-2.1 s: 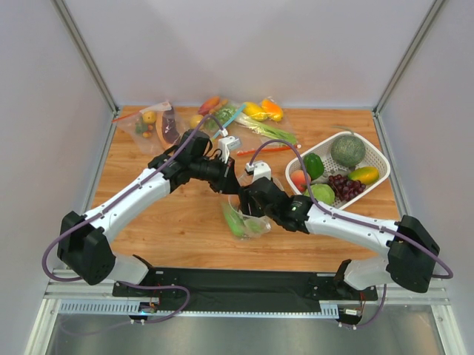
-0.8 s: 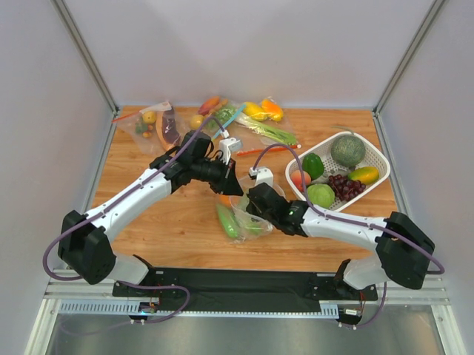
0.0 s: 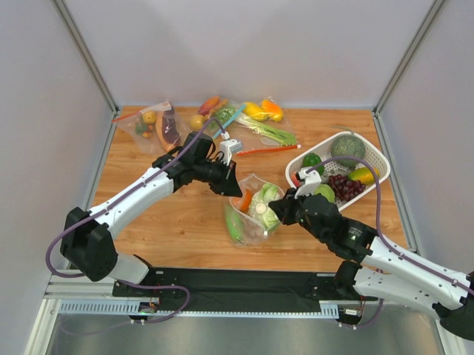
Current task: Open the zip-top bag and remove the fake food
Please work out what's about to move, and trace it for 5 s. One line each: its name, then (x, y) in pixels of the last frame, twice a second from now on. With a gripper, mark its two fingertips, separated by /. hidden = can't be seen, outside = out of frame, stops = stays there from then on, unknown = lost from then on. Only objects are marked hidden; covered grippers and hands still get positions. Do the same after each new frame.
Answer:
toy cauliflower: (265, 206) (259, 201) (265, 186) (286, 169) (325, 157) (334, 162) (337, 164) stops
robot's right gripper: (273, 202)/(274, 202) (265, 197)/(266, 196) (264, 186)/(265, 186) (289, 165)/(291, 164) (333, 152)/(334, 153) (340, 157)/(342, 158) (337, 156)/(349, 161) (336, 147)/(359, 155) (337, 138)/(359, 144) (278, 158)/(298, 155) (247, 180)/(266, 172)

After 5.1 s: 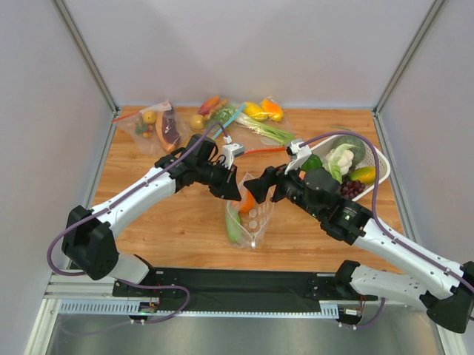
clear zip-top bag with white dots: (249, 211) (249, 211) (249, 211) (245, 210) (240, 210) (236, 212) (237, 211) (239, 211) (241, 211) (241, 213) (243, 214)
light green toy cucumber: (233, 225) (233, 225) (233, 224) (228, 221) (222, 220) (216, 220) (218, 221) (220, 223) (222, 222) (228, 220) (229, 220)
toy orange: (244, 201) (241, 201) (239, 200) (234, 198) (228, 197) (221, 197) (222, 197) (223, 197) (225, 197) stops
robot's left gripper: (241, 199)/(241, 199) (241, 199)/(241, 199) (240, 198)/(240, 198) (239, 197)/(239, 197) (239, 194)/(239, 194) (233, 193)/(238, 197) (202, 205)/(211, 208) (208, 222)/(216, 223) (212, 224)/(219, 225) (221, 227)/(221, 227) (223, 228)/(223, 228)
robot's right gripper: (245, 182)/(264, 174) (234, 200)/(252, 192) (242, 207)/(260, 200) (245, 218)/(258, 213) (240, 222)/(252, 217) (233, 222)/(245, 219) (235, 219)/(248, 215) (238, 219)/(250, 216) (238, 220)/(251, 216) (235, 225)/(247, 221) (230, 225)/(243, 220)

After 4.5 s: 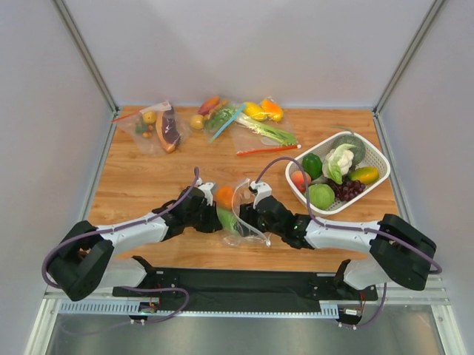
clear zip-top bag with white dots: (241, 214) (243, 214) (245, 211) (249, 207) (256, 208) (259, 207) (259, 209) (252, 211) (240, 206) (237, 201) (238, 200)
light green toy cucumber: (228, 220) (229, 220) (231, 214) (236, 206) (242, 206) (245, 205) (245, 205) (250, 204) (262, 202) (285, 197) (330, 171)
toy orange: (226, 197) (227, 197) (230, 196) (235, 193) (243, 195) (246, 195) (246, 196) (240, 201) (228, 203) (222, 201) (220, 201)
robot's left gripper: (221, 227)/(222, 227) (223, 228)/(223, 228) (223, 229)/(223, 229) (224, 228)/(224, 228) (222, 218)/(230, 220) (230, 228)/(239, 229) (242, 232)/(242, 232) (233, 231)/(233, 231) (221, 229)/(221, 229) (217, 224)/(217, 224) (217, 225)/(217, 225)
robot's right gripper: (234, 225)/(247, 221) (229, 226)/(242, 221) (230, 229)/(240, 224) (238, 218)/(249, 213) (247, 221)/(258, 217) (247, 218)/(258, 214) (247, 218)/(258, 214) (254, 216)/(265, 213) (263, 216)/(275, 212) (284, 218)/(296, 215) (326, 187)/(340, 190)

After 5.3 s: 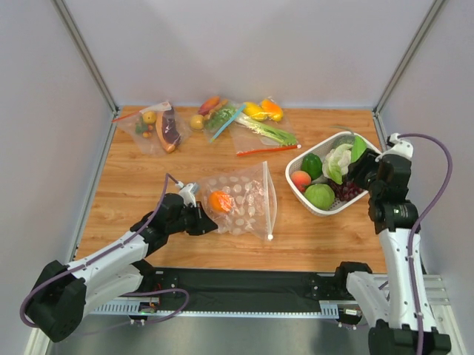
clear zip-top bag with white dots: (238, 200) (241, 205) (243, 205) (244, 205) (244, 207) (244, 209) (245, 209) (245, 210) (245, 210) stops
light green toy cucumber: (358, 152) (372, 159) (368, 162) (364, 165) stops
toy orange: (220, 201) (222, 204) (225, 204) (226, 203) (225, 204) (225, 204) (226, 206) (227, 206) stops
robot's left gripper: (217, 226)/(217, 226) (218, 228)/(218, 228) (220, 228)/(220, 228) (220, 227)/(220, 227) (219, 228)/(219, 228) (219, 229)/(219, 229) (221, 231)/(221, 231) (223, 229)/(223, 229) (223, 229)/(223, 229) (227, 231)/(227, 231) (211, 220)/(221, 223)
robot's right gripper: (352, 166)/(365, 171) (367, 167)/(377, 175) (368, 168)/(378, 176) (367, 161)/(383, 175) (337, 150)/(357, 155) (293, 195)/(311, 193) (276, 204)/(292, 201) (265, 209)/(279, 204) (267, 213)/(280, 209) (252, 216)/(263, 211) (253, 219)/(264, 215)

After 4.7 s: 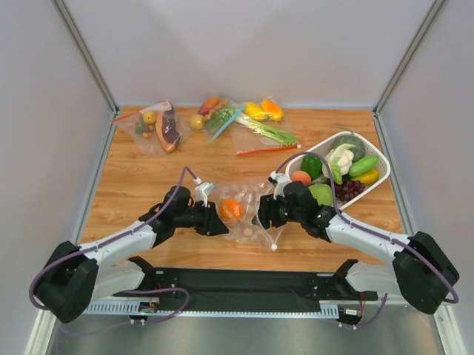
clear zip-top bag with white dots: (248, 212) (247, 214) (246, 214) (246, 216) (246, 216) (244, 214) (240, 213) stops
toy orange: (230, 210) (227, 209) (226, 209) (228, 208) (231, 207) (234, 207) (234, 206) (229, 202) stops
robot's left gripper: (225, 229)/(228, 230) (204, 219)/(217, 221) (205, 211)/(220, 212) (213, 207)/(221, 207) (220, 213)/(220, 213) (224, 215)/(224, 215) (225, 217)/(225, 217) (221, 217)/(221, 217) (222, 217)/(222, 217) (205, 206)/(219, 211) (197, 201)/(214, 201)
robot's right gripper: (252, 220)/(263, 216) (254, 219)/(265, 215) (254, 220)/(265, 216) (253, 221)/(264, 217) (245, 226)/(257, 221) (234, 214)/(250, 209) (224, 211)/(243, 205) (222, 214)/(237, 209) (229, 210)/(239, 207) (234, 211)/(244, 209) (235, 215)/(245, 212)

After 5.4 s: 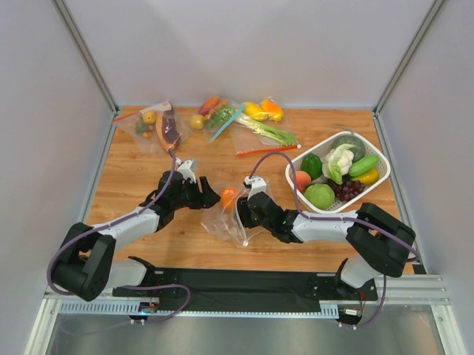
toy orange: (230, 198) (234, 200) (234, 203) (233, 201) (239, 198) (247, 203) (273, 201) (306, 184) (313, 179) stops
robot's left gripper: (208, 198)/(220, 197) (220, 202)/(220, 202) (221, 206)/(221, 206) (223, 209)/(223, 209) (219, 209)/(219, 209) (214, 207)/(214, 207) (210, 204)/(210, 204) stops
robot's right gripper: (234, 216)/(244, 213) (227, 210)/(247, 205) (223, 205)/(245, 199) (224, 202)/(242, 196) (229, 202)/(248, 195) (239, 211)/(258, 203) (265, 215)/(285, 208) (300, 186)/(322, 185) (302, 177)/(323, 176) (305, 176)/(327, 176) (307, 169)/(334, 170)

